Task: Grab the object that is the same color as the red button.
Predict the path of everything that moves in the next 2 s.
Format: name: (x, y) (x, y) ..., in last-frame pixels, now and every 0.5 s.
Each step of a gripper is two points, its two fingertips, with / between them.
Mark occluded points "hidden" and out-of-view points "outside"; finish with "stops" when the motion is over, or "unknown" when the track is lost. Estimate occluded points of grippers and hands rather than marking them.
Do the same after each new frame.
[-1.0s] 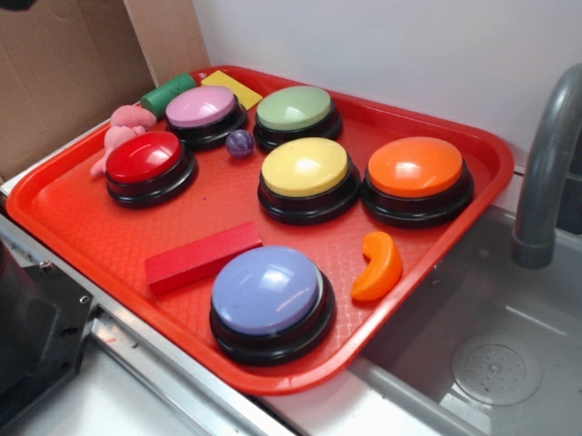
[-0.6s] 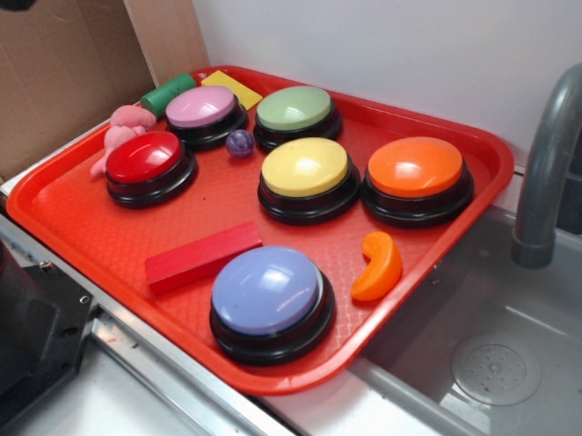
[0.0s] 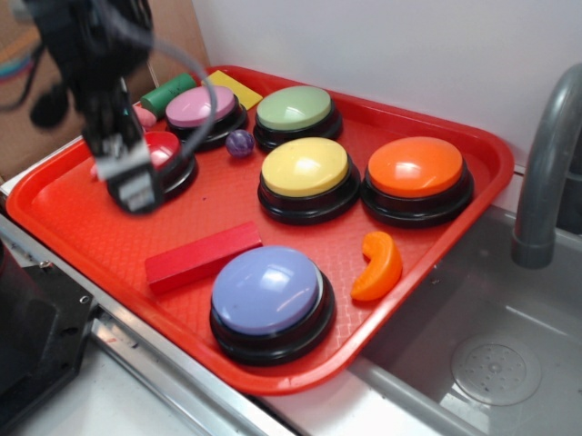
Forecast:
red rectangular block: (204, 257) (204, 257) (204, 258) (193, 221) (182, 183)
robot's right gripper: (133, 137)/(151, 181) (187, 231)/(194, 281) (202, 250)/(209, 298) (205, 254)/(211, 289) (182, 219)/(198, 248)

